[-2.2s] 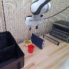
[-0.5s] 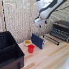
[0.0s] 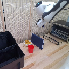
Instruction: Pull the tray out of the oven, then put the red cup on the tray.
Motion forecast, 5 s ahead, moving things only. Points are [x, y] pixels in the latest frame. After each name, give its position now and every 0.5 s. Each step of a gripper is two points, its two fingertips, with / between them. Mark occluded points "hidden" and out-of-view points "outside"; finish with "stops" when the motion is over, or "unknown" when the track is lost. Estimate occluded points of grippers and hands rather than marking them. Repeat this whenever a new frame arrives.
dark oven tray: [64, 30] [64, 30] [64, 30] [64, 30] [64, 30] [64, 30] [64, 30] [64, 30] [63, 30] [63, 30] [62, 31]
gripper: [49, 23]/[44, 27] [51, 24]/[47, 28] [53, 25]/[50, 30] [54, 27]/[51, 31] [56, 29]/[53, 33] [57, 29]/[54, 34] [59, 29]/[55, 33] [59, 30]/[56, 34] [59, 31]/[58, 33] [59, 31]/[59, 32] [56, 32]/[56, 33]

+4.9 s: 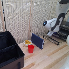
dark oven tray: [62, 30] [60, 31] stops
gripper: [56, 32]/[56, 32] [54, 33]/[54, 33] [54, 33]/[53, 34] [54, 28]/[52, 31] [53, 24]/[49, 29] [50, 24]/[46, 28] [46, 25]/[41, 29] [42, 26]/[37, 28] [40, 25]/[34, 27] [41, 25]/[35, 26] [40, 31]/[34, 32]

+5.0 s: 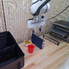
red cup: [31, 49] [31, 49] [31, 49] [31, 49] [31, 49] [32, 49] [33, 49] [31, 46] [31, 40] [30, 31] [31, 22]
gripper: [40, 31]/[34, 32] [38, 37]/[32, 39] [38, 42]/[32, 45] [37, 45]/[33, 47] [38, 47]/[34, 49] [37, 48]/[35, 49] [35, 47]/[35, 47] [34, 45]/[34, 45] [34, 39]/[34, 39] [34, 30]/[33, 30] [35, 21]/[35, 21]

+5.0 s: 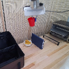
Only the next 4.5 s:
red cup: [31, 22] [39, 14] [45, 14] [49, 17] [52, 20] [56, 24] [56, 27] [56, 29] [56, 29] [55, 28]
gripper: [35, 21]/[35, 21] [42, 14]/[42, 14] [49, 14]/[49, 14] [53, 15]/[52, 15] [56, 19]/[56, 19] [59, 24]/[59, 24] [60, 28]/[60, 28] [60, 29]/[59, 29] [59, 29]/[59, 29] [58, 29]/[58, 29]

